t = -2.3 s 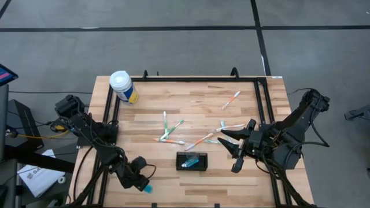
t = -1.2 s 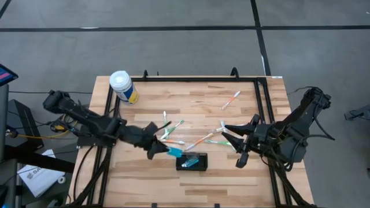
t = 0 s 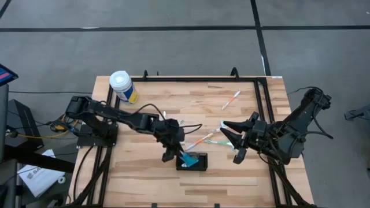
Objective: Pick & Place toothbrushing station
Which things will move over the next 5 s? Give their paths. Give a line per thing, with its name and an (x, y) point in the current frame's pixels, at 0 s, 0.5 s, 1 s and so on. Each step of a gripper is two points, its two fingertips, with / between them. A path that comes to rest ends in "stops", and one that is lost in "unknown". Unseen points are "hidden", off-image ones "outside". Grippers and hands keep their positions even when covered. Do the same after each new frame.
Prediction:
teal toothpaste tube: (188, 159) (189, 160) (190, 161) (190, 164) (192, 168) stops
robot's left gripper: (183, 152)/(183, 155) (184, 150)/(183, 153) (185, 153)/(184, 157) (187, 160)/(186, 163) (189, 156)/(187, 165) (201, 149)/(198, 157) (198, 118)/(195, 126) (194, 96)/(191, 103) (190, 75)/(190, 80) (188, 71)/(188, 76) (188, 71)/(188, 76)
robot's right gripper: (221, 128)/(224, 122) (218, 127)/(221, 121) (217, 126)/(219, 121) (216, 129)/(218, 123) (216, 129)/(218, 123) (215, 127)/(218, 121) (219, 116)/(221, 110) (213, 94)/(217, 88) (214, 104)/(218, 101) (216, 128)/(218, 124) (218, 139)/(219, 135)

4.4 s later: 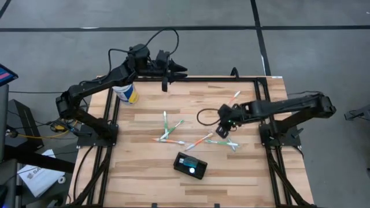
green and white toothbrush: (221, 143) (221, 143) (221, 143) (215, 144) (205, 141) (212, 117) (210, 130) (204, 153) (199, 158) (195, 157) (192, 157)
green and white toothbrush: (228, 136) (228, 136) (228, 136) (225, 135) (221, 135) stops
robot's left gripper: (187, 71)/(187, 75) (188, 71)/(188, 76) (190, 75)/(190, 80) (195, 82)/(195, 87) (196, 82)/(196, 86) (195, 78)/(195, 82) (195, 81)/(195, 85) (197, 87)/(196, 90) (197, 90)/(197, 93) (194, 83)/(194, 86) (194, 85)/(193, 88)
robot's right gripper: (219, 124)/(221, 121) (217, 138)/(219, 135) (214, 140)/(215, 137) (206, 145)/(207, 143) (196, 141)/(196, 141) (203, 108)/(203, 108) (213, 129)/(213, 129) (201, 151)/(201, 151) (199, 150)/(199, 150) (190, 154)/(190, 154) (190, 153)/(190, 153)

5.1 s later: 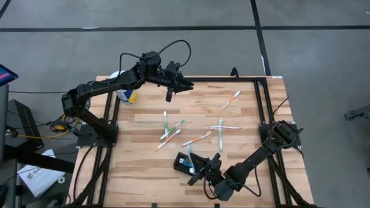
green and white toothbrush: (191, 157) (194, 159) (194, 161) (194, 163) (194, 165) (195, 166) stops
robot's left gripper: (194, 85)/(193, 88) (194, 85)/(193, 88) (194, 88)/(194, 91) (193, 95)/(193, 97) (194, 93)/(193, 96) (194, 93)/(193, 96) (194, 93)/(193, 96) (194, 93)/(193, 96) (194, 97)/(193, 99) (194, 100)/(193, 102) (191, 95)/(190, 98)
robot's right gripper: (190, 153)/(190, 153) (194, 155)/(194, 155) (196, 154)/(196, 154) (196, 159)/(196, 159) (194, 163)/(194, 163) (195, 164)/(195, 164) (195, 164)/(195, 164) (195, 171)/(199, 167) (202, 144)/(208, 138) (209, 97)/(214, 94) (211, 96)/(216, 94)

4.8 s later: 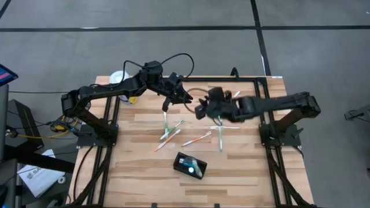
green and white toothbrush: (220, 136) (220, 136) (220, 136) (220, 136) (220, 136) (220, 136) (221, 136) (222, 133) (217, 118) (210, 91) (215, 111)
orange and white toothbrush: (223, 128) (223, 128) (223, 128) (223, 128) (223, 128) (223, 128) (223, 128) (223, 126) (222, 122) (219, 122) (218, 122)
robot's left gripper: (193, 99)/(191, 101) (190, 88)/(189, 91) (190, 87)/(189, 89) (189, 87)/(189, 89) (189, 88)/(189, 90) (187, 84)/(187, 86) (186, 82)/(185, 84) (185, 86)/(184, 87) (185, 84)/(185, 86) (186, 79)/(185, 81) (187, 80)/(187, 83)
robot's right gripper: (200, 99)/(205, 97) (219, 99)/(224, 97) (219, 108)/(223, 108) (218, 118)/(223, 118) (219, 124)/(224, 124) (219, 119)/(224, 120) (215, 122)/(220, 122) (217, 122)/(218, 122) (208, 103)/(208, 103) (207, 73)/(207, 73) (224, 98)/(224, 98)

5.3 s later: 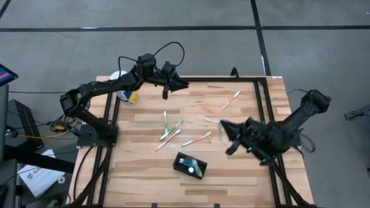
green and white toothbrush: (220, 130) (199, 146) (204, 159) (199, 165) (197, 166) stops
robot's right gripper: (221, 120)/(221, 120) (200, 138)/(200, 138) (202, 150)/(202, 150) (197, 157)/(197, 157) (195, 157)/(195, 157) (196, 157)/(196, 157) (197, 156)/(197, 156) (197, 159)/(197, 159) (194, 164)/(194, 164) (193, 164)/(193, 164) (191, 166)/(196, 162)

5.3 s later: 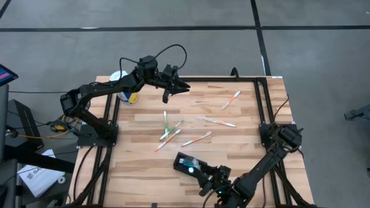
robot's left gripper: (190, 88)/(189, 90) (191, 91)/(190, 93) (186, 84)/(185, 86) (179, 72)/(179, 75) (184, 79)/(185, 83) (183, 85)/(184, 88) (174, 101)/(175, 104) (176, 113)/(178, 115) (177, 117)/(179, 119) (180, 118)/(183, 120) (184, 123)/(187, 125)
robot's right gripper: (194, 167)/(199, 162) (204, 145)/(211, 139) (206, 91)/(213, 83) (202, 71)/(206, 62) (203, 64)/(209, 57) (205, 70)/(208, 62) (205, 72)/(207, 64) (205, 76)/(206, 68) (205, 78)/(206, 69) (206, 79)/(205, 72) (206, 79)/(205, 73)

